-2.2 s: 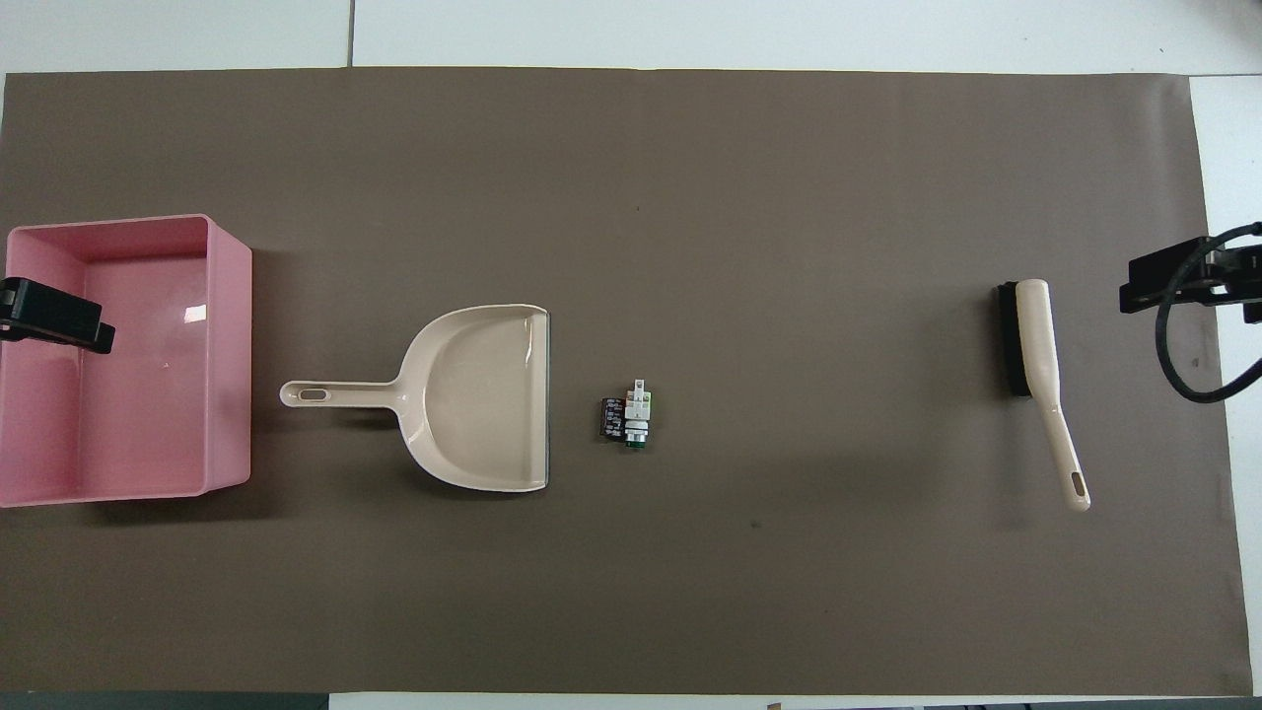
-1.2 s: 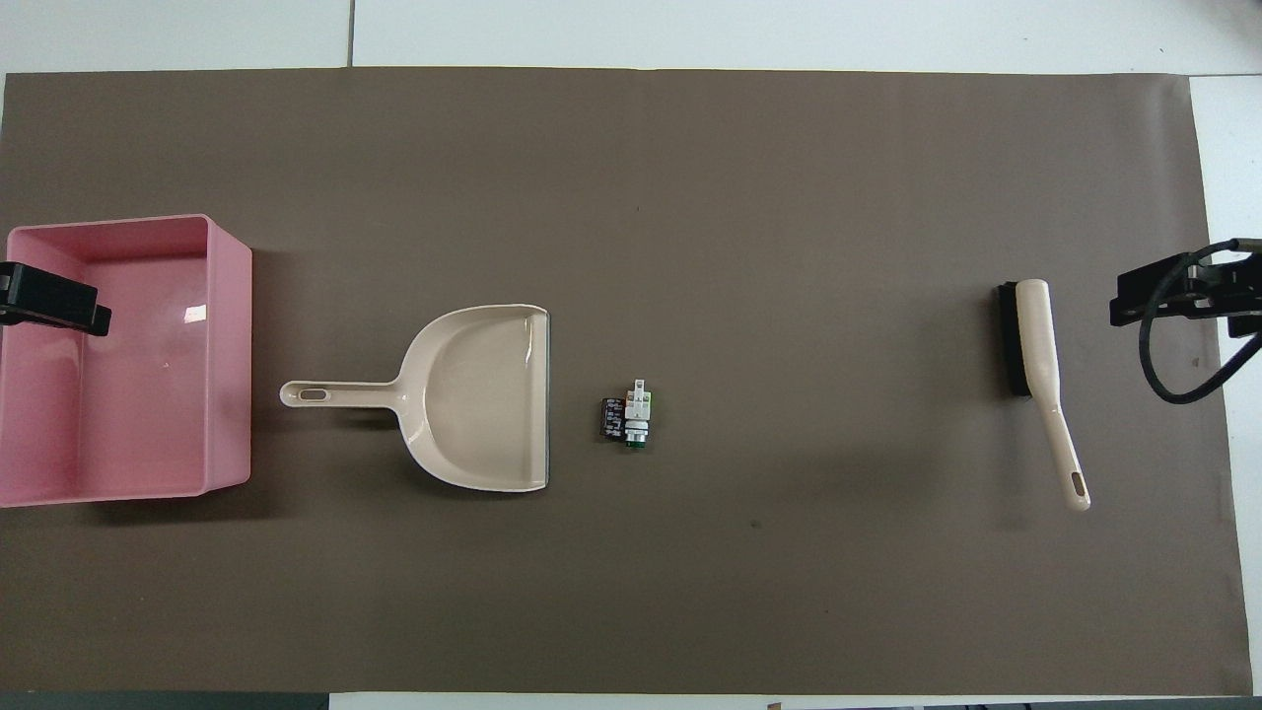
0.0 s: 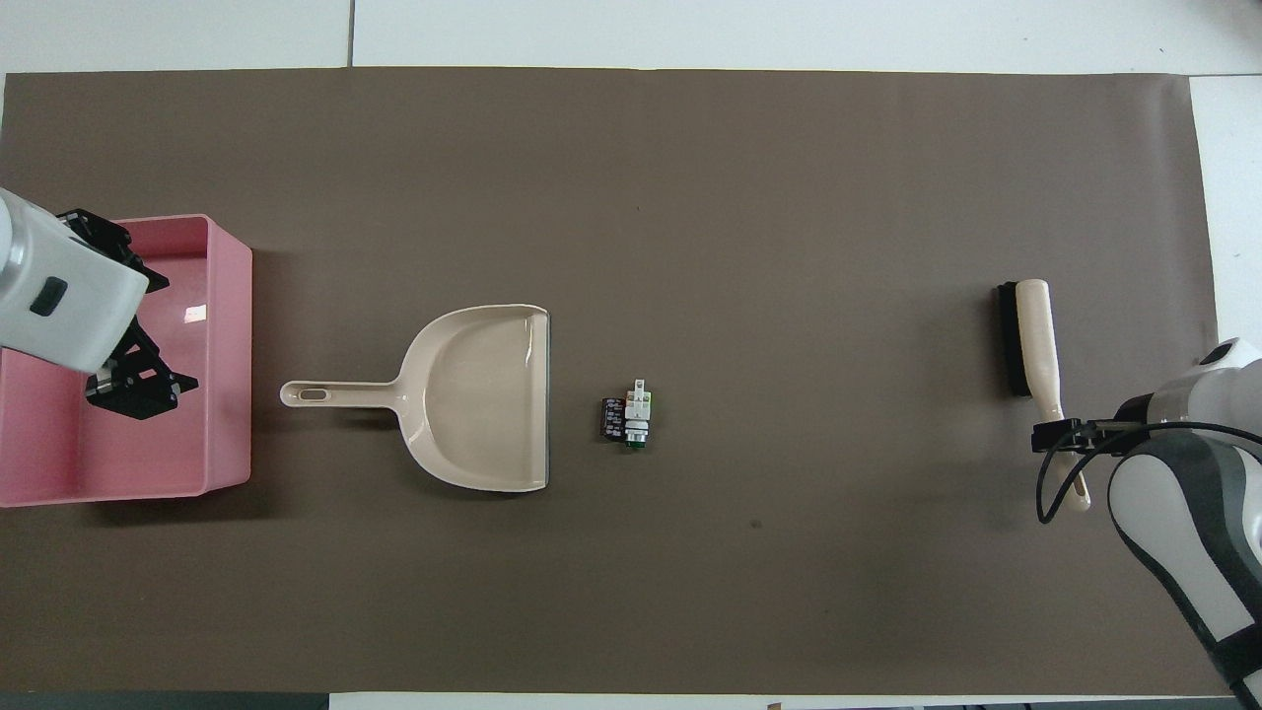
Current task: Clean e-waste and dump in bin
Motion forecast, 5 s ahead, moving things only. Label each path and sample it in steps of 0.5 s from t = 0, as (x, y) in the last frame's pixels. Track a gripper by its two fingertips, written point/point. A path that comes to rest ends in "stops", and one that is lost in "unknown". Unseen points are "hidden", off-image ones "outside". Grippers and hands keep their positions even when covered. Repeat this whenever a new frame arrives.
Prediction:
beige dustpan: (438, 396) (438, 396) (438, 396) (438, 396) (440, 396) (441, 395) (435, 384) (448, 413) (455, 415) stops
beige hand brush with black bristles: (1041, 385) (1041, 385) (1041, 385) (1039, 383) (961, 369) (860, 366) (783, 396) (697, 441) (624, 454) (566, 457) (578, 448)
robot's left gripper: (180, 380)/(153, 286) (268, 402)/(261, 318) (345, 430)/(340, 357) (366, 434)/(361, 367) (368, 433)/(363, 372) (368, 410)/(367, 385) (352, 395)/(350, 369) (378, 422)/(377, 397) (388, 426)/(387, 401) (389, 427)/(389, 402) (390, 416)/(389, 391)
robot's right gripper: (1113, 444)/(1038, 440) (1100, 441)/(1032, 438) (1083, 444)/(1037, 442) (1058, 444)/(1037, 444) (1011, 400)/(987, 401) (884, 426)/(861, 430) (812, 458)/(789, 462) (751, 498)/(730, 504) (684, 527)/(664, 534) (588, 527)/(569, 533) (589, 517)/(569, 521)

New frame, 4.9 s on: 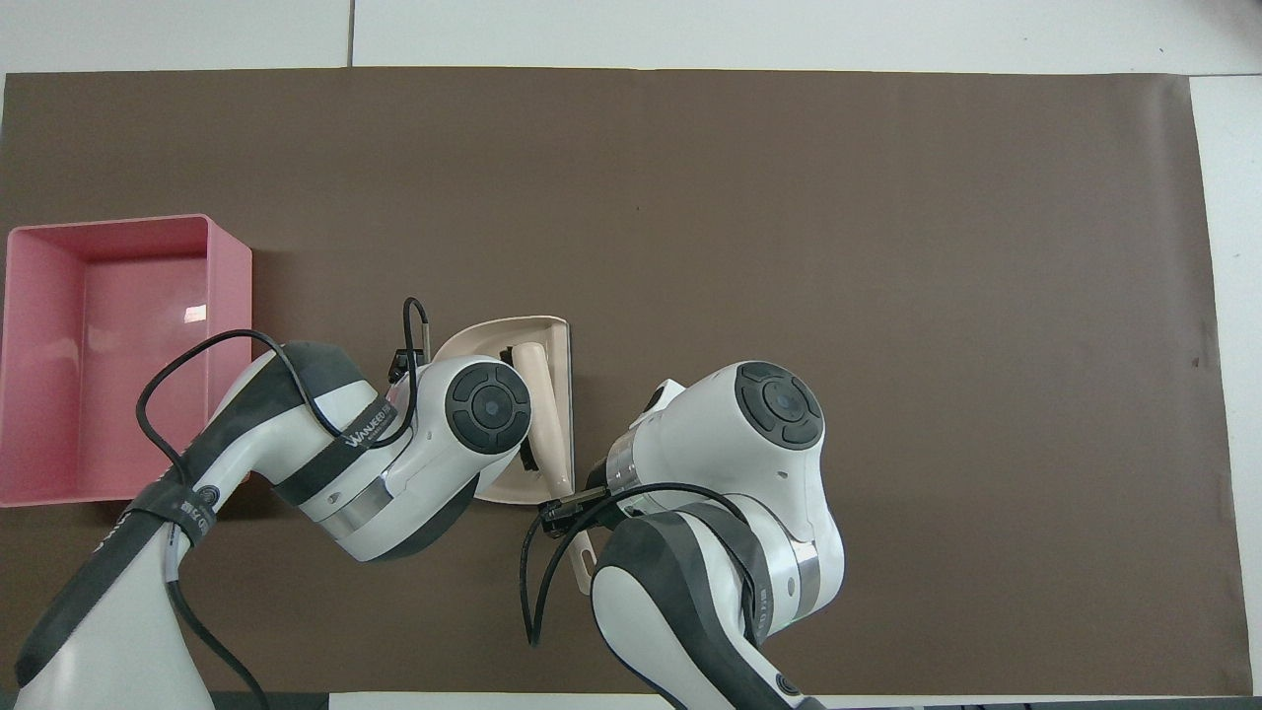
beige dustpan: (461, 412) (444, 393) (331, 357) (128, 317) (46, 321) (29, 330) (28, 341) (30, 355) (48, 355) (68, 358) (298, 383)
beige hand brush with black bristles: (550, 456) (666, 424) (913, 376) (1030, 359) (1039, 375) (1038, 393) (1029, 405) stops
black capacitor: hidden hidden (331, 378) (131, 346) (52, 347) (38, 344) (147, 349) (183, 385) hidden hidden hidden
grey and green push-button switch: hidden (503, 398) (398, 367) (196, 327) (105, 330) (80, 339) hidden hidden hidden hidden hidden
robot's left gripper: (391, 420)/(390, 395) (370, 402)/(370, 377) (253, 375)/(253, 347) (18, 348)/(14, 317) outside outside outside outside outside outside (210, 392)/(213, 362)
robot's right gripper: (576, 523)/(556, 528) (684, 496)/(661, 497) (955, 437)/(931, 438) (1058, 421)/(1035, 421) (1056, 437)/(1034, 437) (1070, 452)/(1048, 453) (1076, 454)/(1041, 454) (1102, 436)/(1034, 438) (1191, 340)/(1094, 338) outside/(1175, 270) (1239, 295)/(1125, 285)

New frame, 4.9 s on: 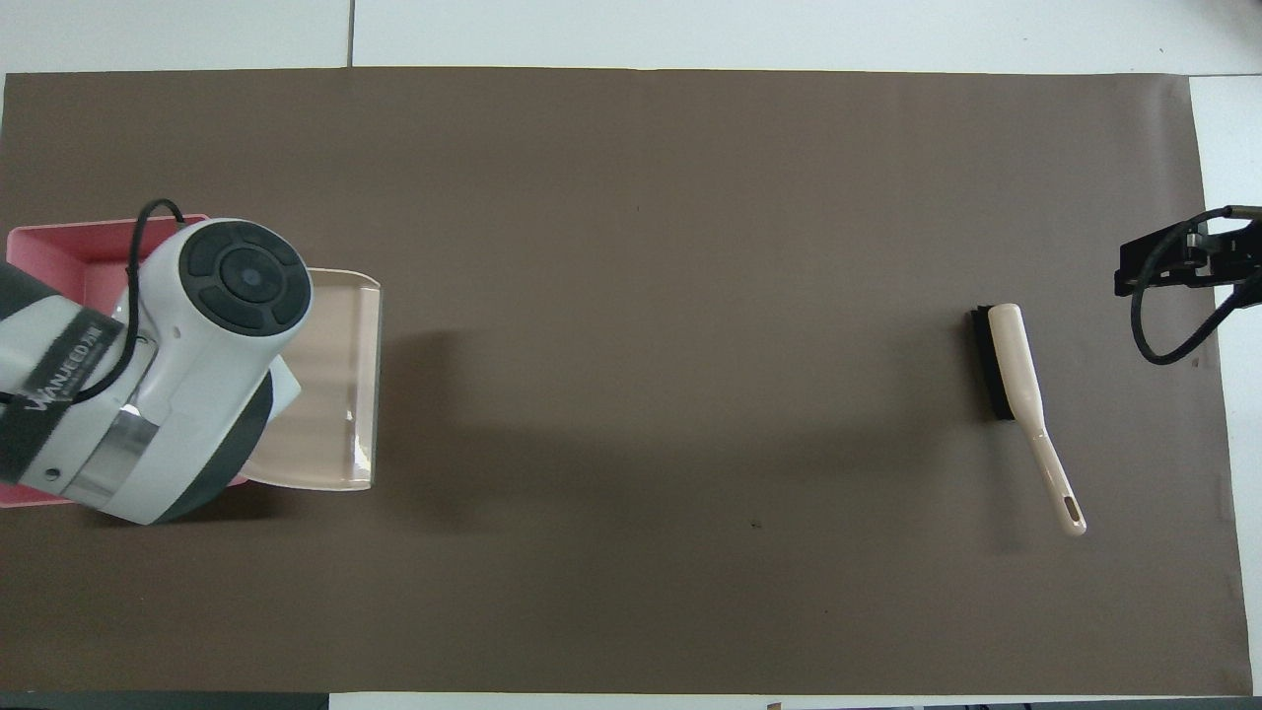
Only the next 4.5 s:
beige dustpan: (252, 377) (443, 404) (473, 415) stops
robot's left gripper: (139, 379)/(142, 348) (366, 415)/(366, 387) (406, 425)/(407, 388) (353, 433)/(316, 362) (276, 407)/(192, 377) (117, 315)/(12, 317) (41, 292)/outside (50, 298)/outside stops
robot's right gripper: (1240, 291)/(1126, 281) (1236, 315)/(1119, 306) (1207, 318)/(1094, 309) (1205, 318)/(1093, 309) (1205, 318)/(1093, 309) (1206, 320)/(1094, 311) (1193, 310)/(1082, 302) (1204, 300)/(1091, 291) (1217, 310)/(1102, 301) (1235, 311)/(1120, 299)

